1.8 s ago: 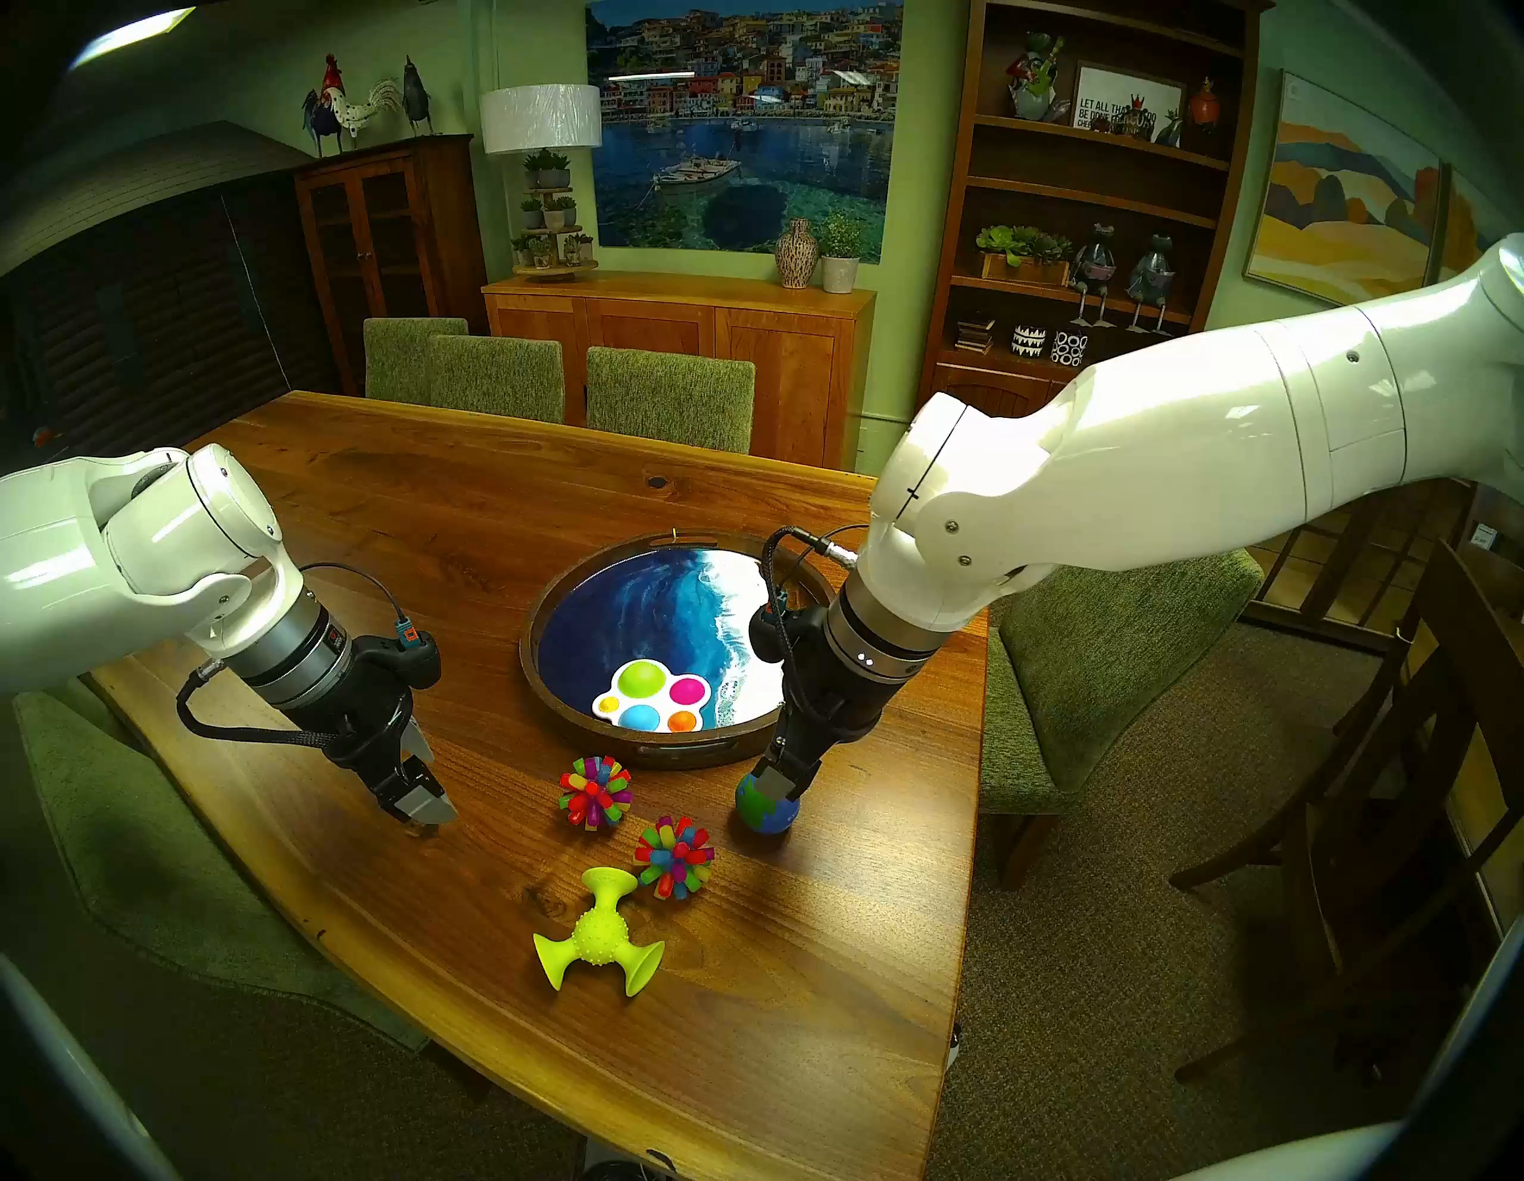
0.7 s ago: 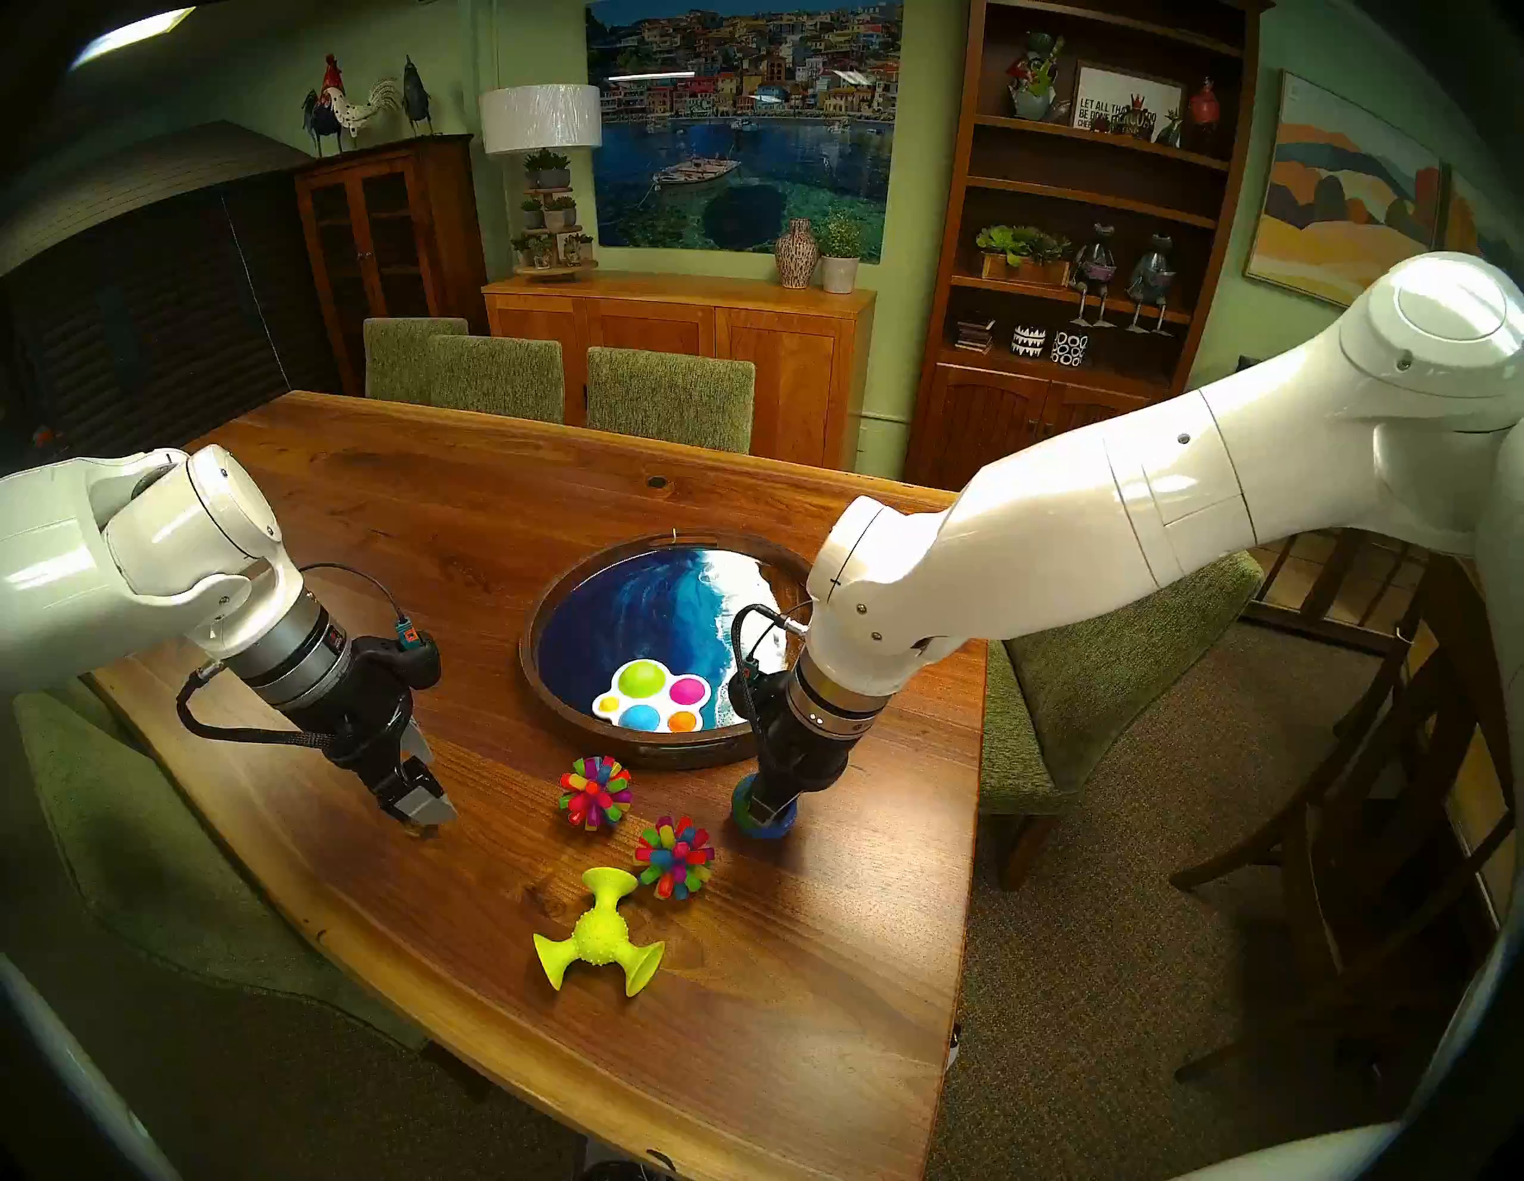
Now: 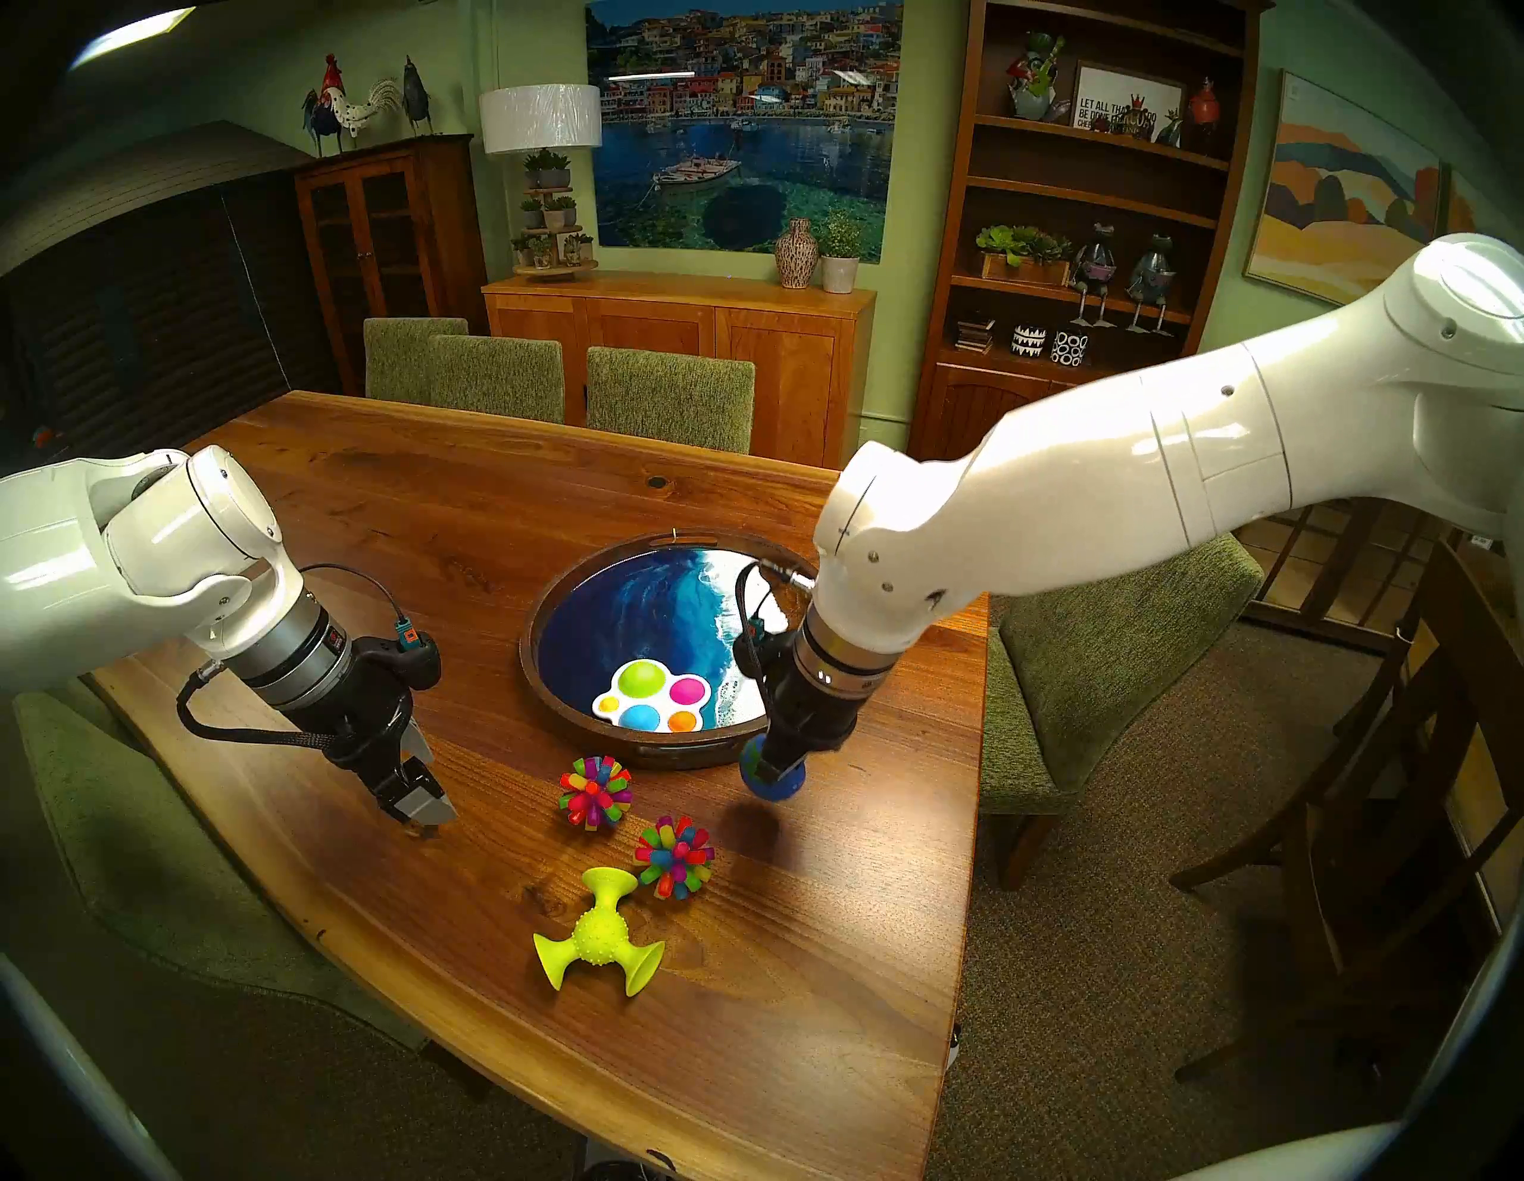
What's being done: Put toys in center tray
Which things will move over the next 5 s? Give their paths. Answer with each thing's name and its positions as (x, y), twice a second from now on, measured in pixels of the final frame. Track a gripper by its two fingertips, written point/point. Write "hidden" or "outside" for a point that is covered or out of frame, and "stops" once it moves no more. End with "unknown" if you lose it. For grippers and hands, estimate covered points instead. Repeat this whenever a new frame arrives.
blue and green ball: (771, 767) (756, 744) (741, 721) (726, 698) hidden hidden hidden (729, 695) hidden hidden hidden
multicolored spiky ball: (674, 857) (674, 857) (674, 857) (674, 857) (674, 857) (674, 857) (674, 857) (676, 857) (676, 860) (679, 862) (696, 792)
robot's right gripper: (791, 736)/(787, 742) (770, 639)/(767, 643) (737, 657)/(734, 660) (758, 651)/(718, 695) (753, 671)/(716, 724) (759, 720)/(726, 787) (713, 772)/(676, 852) (687, 765)/(640, 836) (710, 786)/(661, 855) (701, 814)/(657, 871) (704, 814)/(685, 842)

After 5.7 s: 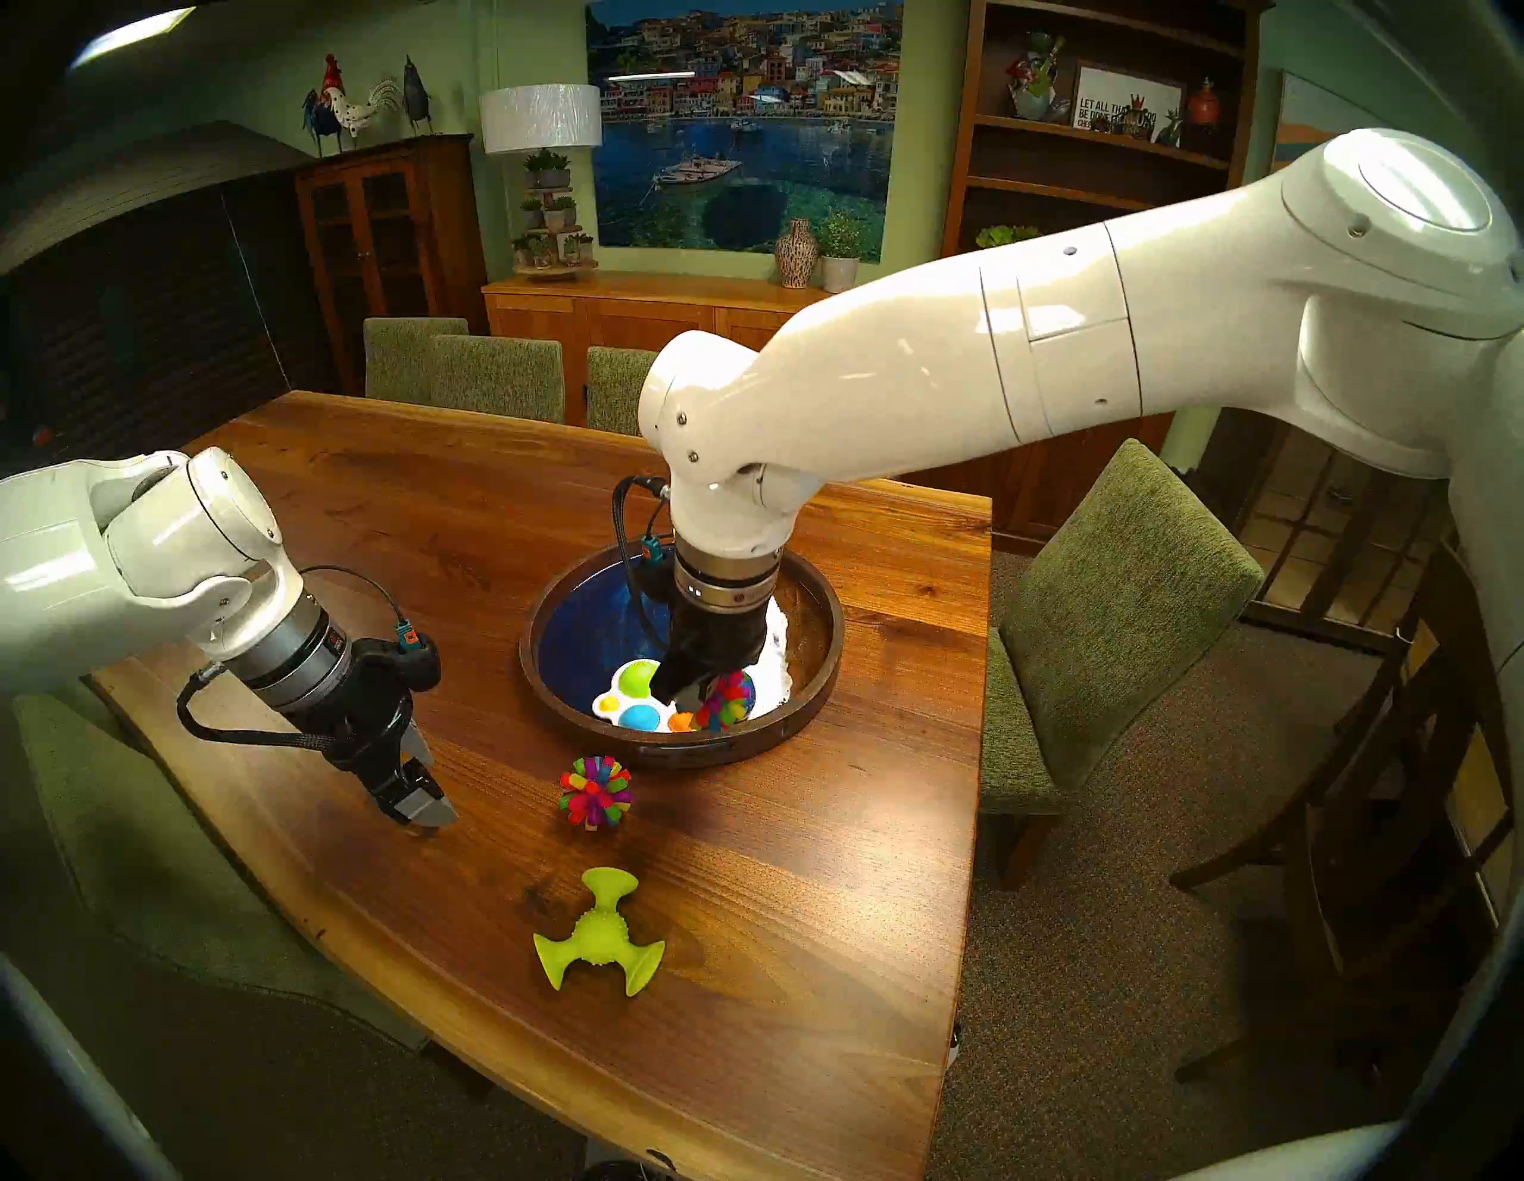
multicolored spiky ball: (721, 695) (753, 648) (783, 638) (762, 660) (766, 662) hidden hidden hidden hidden hidden hidden
robot's left gripper: (409, 740)/(430, 795) (409, 740)/(430, 795) (409, 740)/(430, 795) (409, 740)/(430, 795) (409, 740)/(430, 795) (409, 740)/(430, 795) (409, 740)/(430, 795) (409, 740)/(430, 795) (413, 778)/(424, 839) (446, 786)/(456, 859) (496, 810)/(513, 885)
robot's right gripper: (722, 659)/(704, 679) (762, 621)/(744, 637) (792, 611)/(774, 625) (791, 612)/(758, 637) (788, 625)/(744, 666) (788, 642)/(746, 691) (782, 710)/(745, 774) (796, 746)/(757, 822) (804, 734)/(757, 808) (807, 723)/(756, 794) (810, 719)/(757, 790)

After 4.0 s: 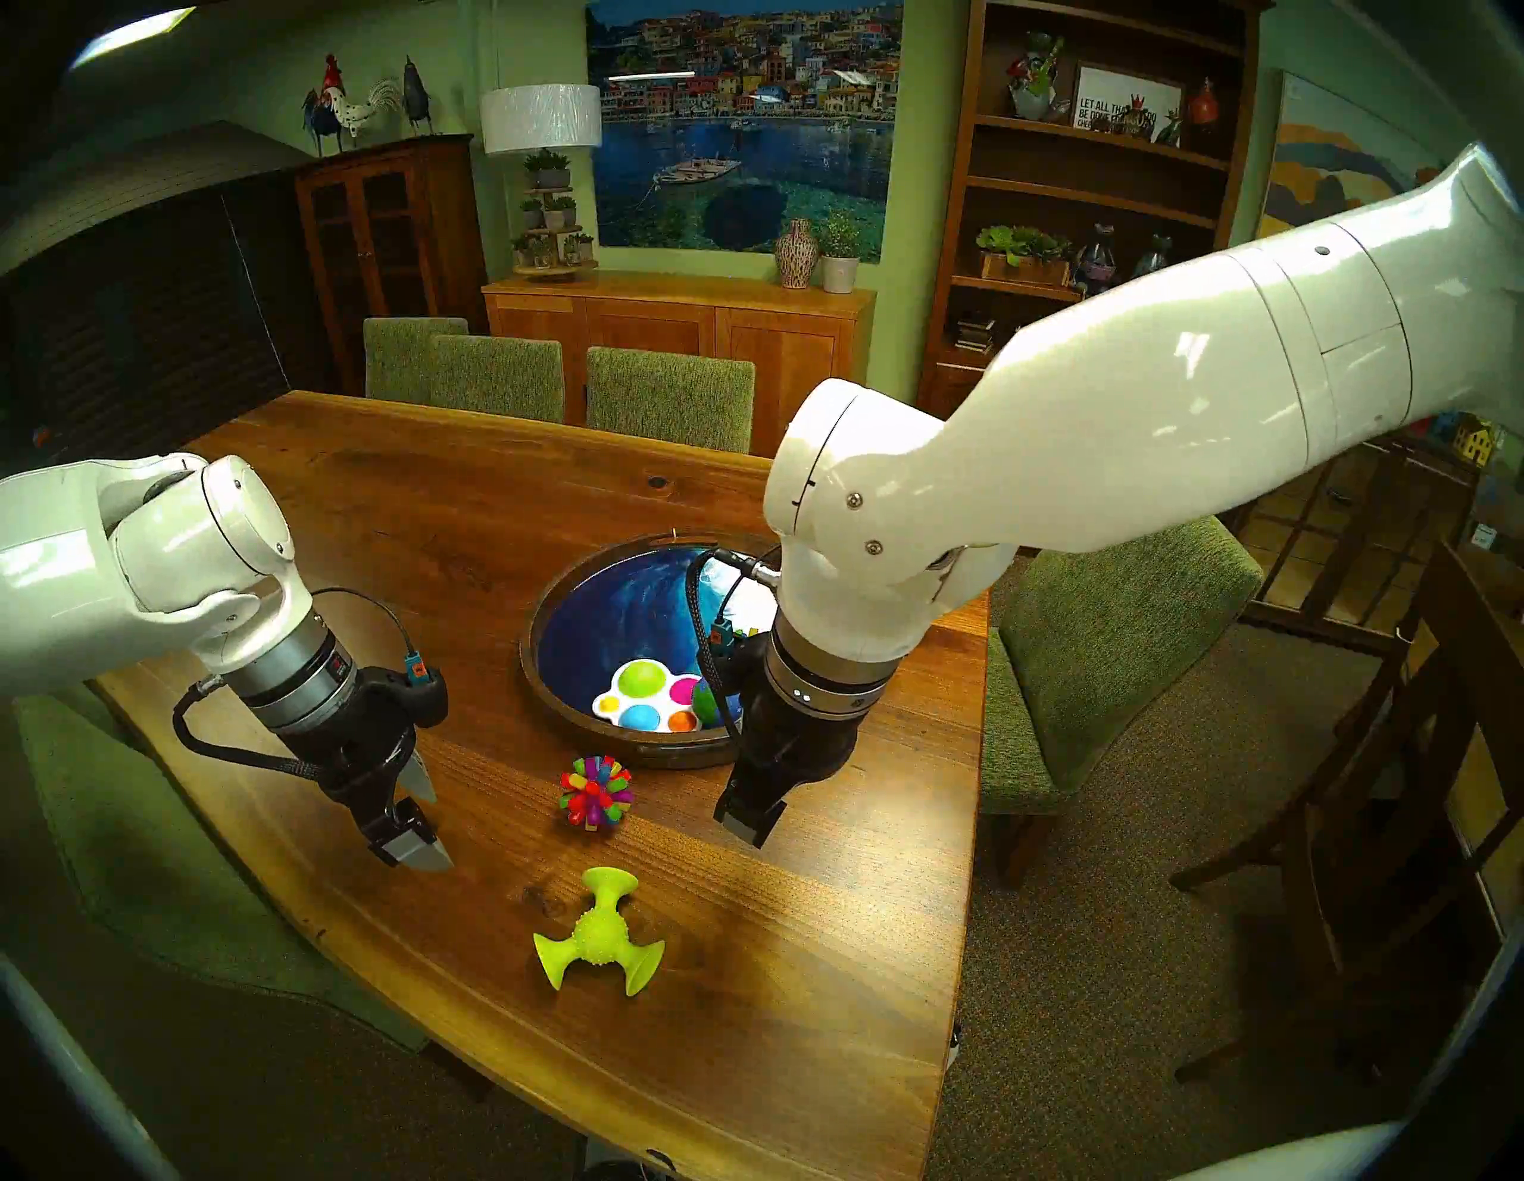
lime three-pronged suction toy: (600, 936) (600, 936) (600, 936) (600, 936) (605, 915) (610, 894) (615, 786) (595, 687) (582, 664) (602, 675) (611, 679)
robot's left gripper: (413, 778)/(424, 839) (446, 786)/(456, 859) (496, 810)/(513, 885) (531, 842)/(551, 918) (548, 865)/(571, 942) (560, 892)/(572, 931) (582, 772)/(585, 776) (556, 679)/(559, 683) (546, 665)/(549, 668) (580, 653)/(583, 655) (574, 633)/(619, 660)

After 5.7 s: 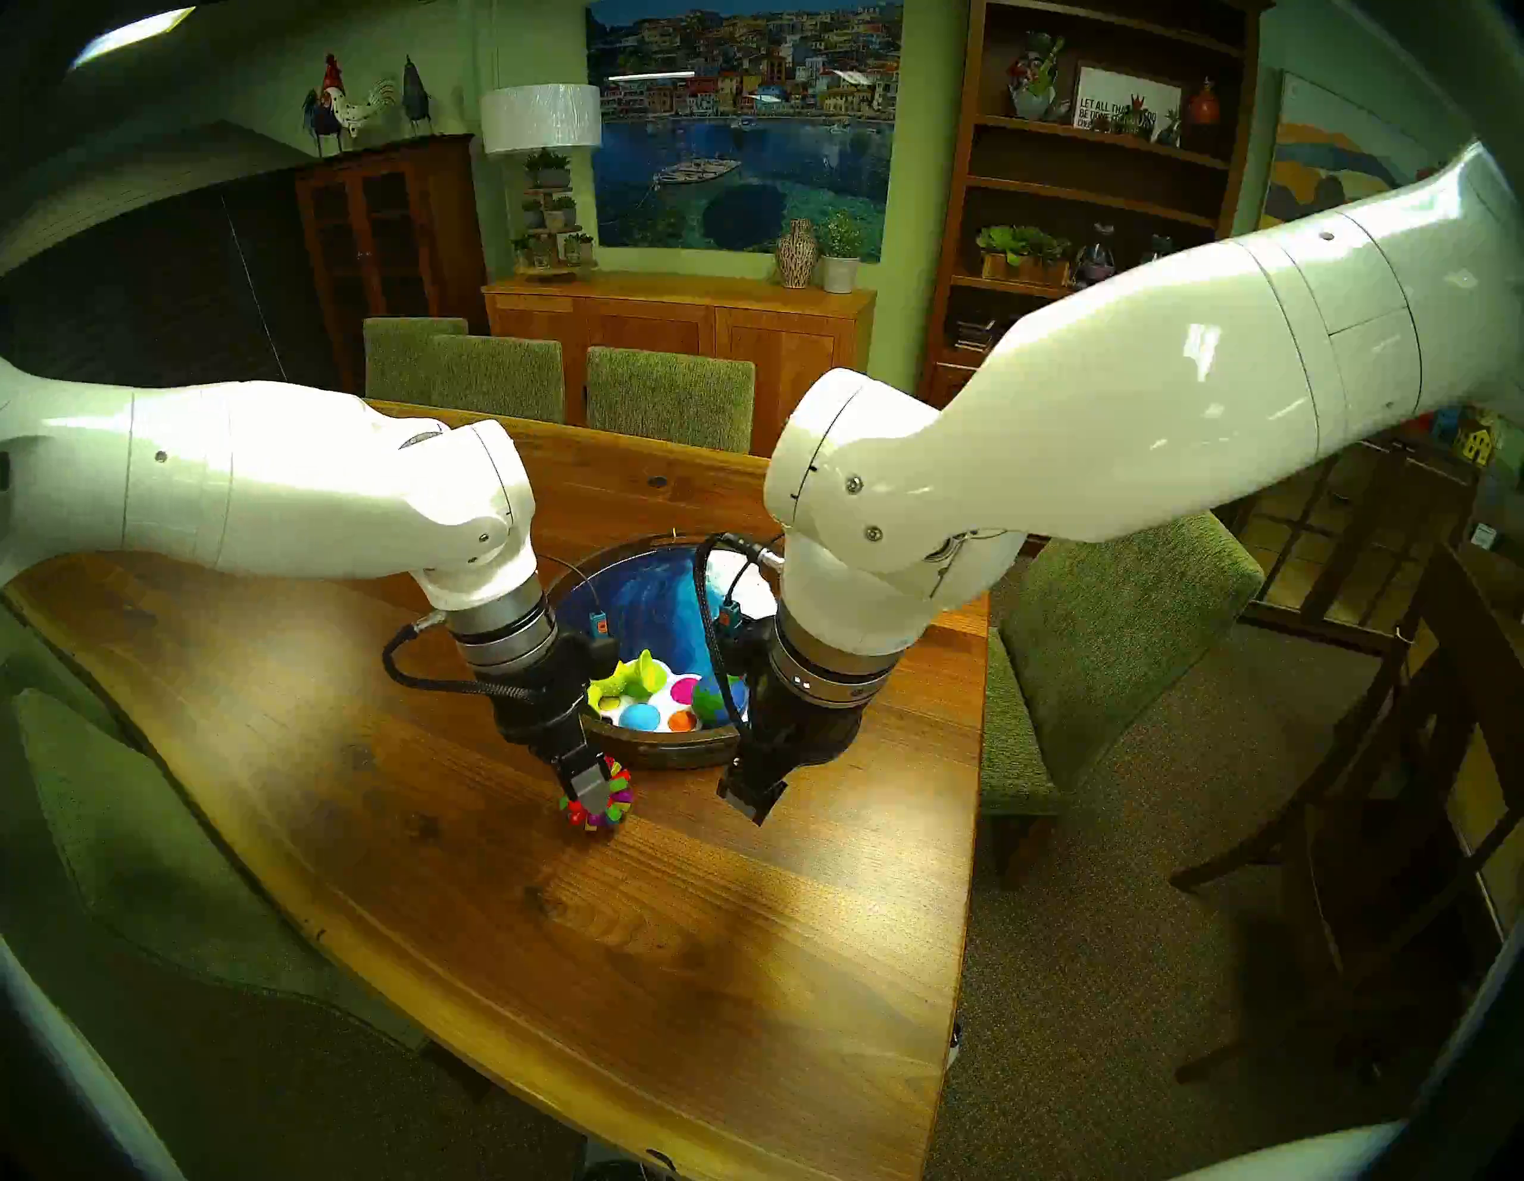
multicolored spiky ball: (595, 793) (595, 793) (595, 793) (595, 793) (607, 796) (621, 800) (631, 726) (641, 653) (680, 617) (727, 591) (736, 573)
robot's left gripper: (554, 737)/(586, 783) (541, 743)/(563, 809) (532, 726)/(561, 791) (544, 736)/(575, 795) (565, 758)/(595, 817) (582, 798)/(590, 815) (581, 751)/(590, 768) (598, 650)/(608, 663) (631, 632)/(641, 642) (632, 609)/(676, 645) (623, 640)/(662, 683)

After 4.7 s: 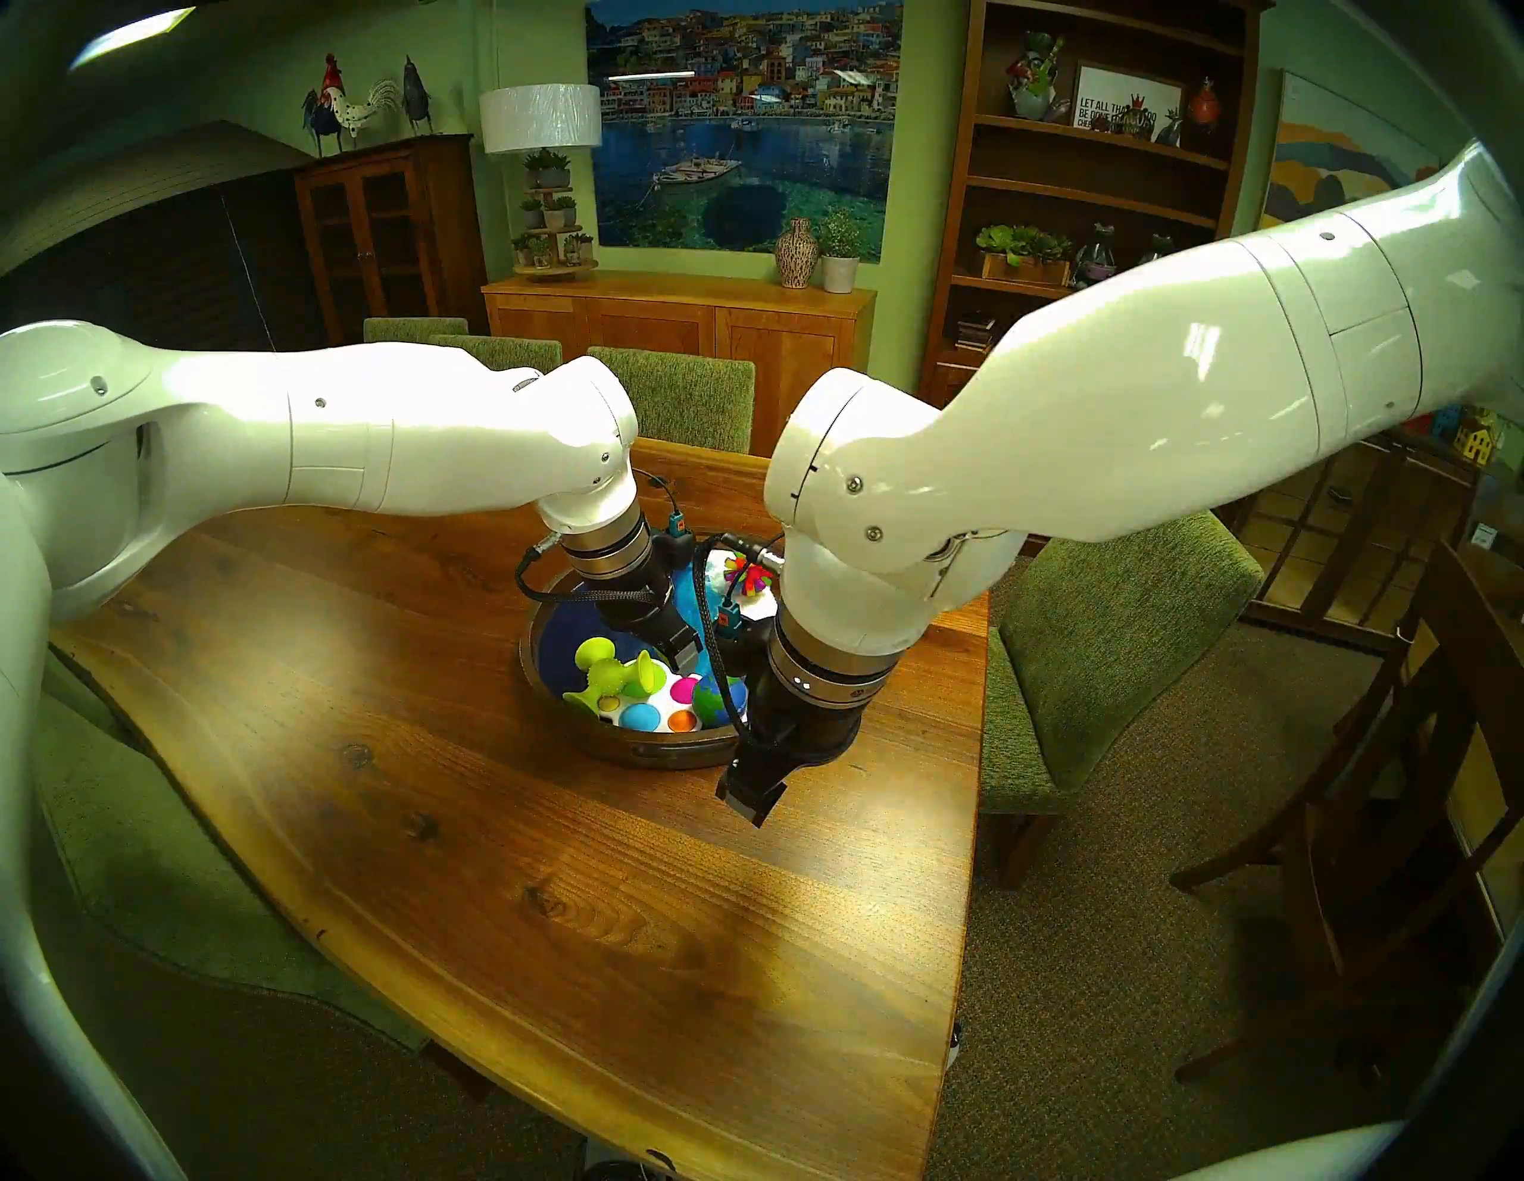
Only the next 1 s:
multicolored spiky ball: (745, 581) (730, 567) (724, 556)
robot's left gripper: (635, 620)/(677, 659) (599, 657)/(636, 703) (529, 673)/(566, 720)

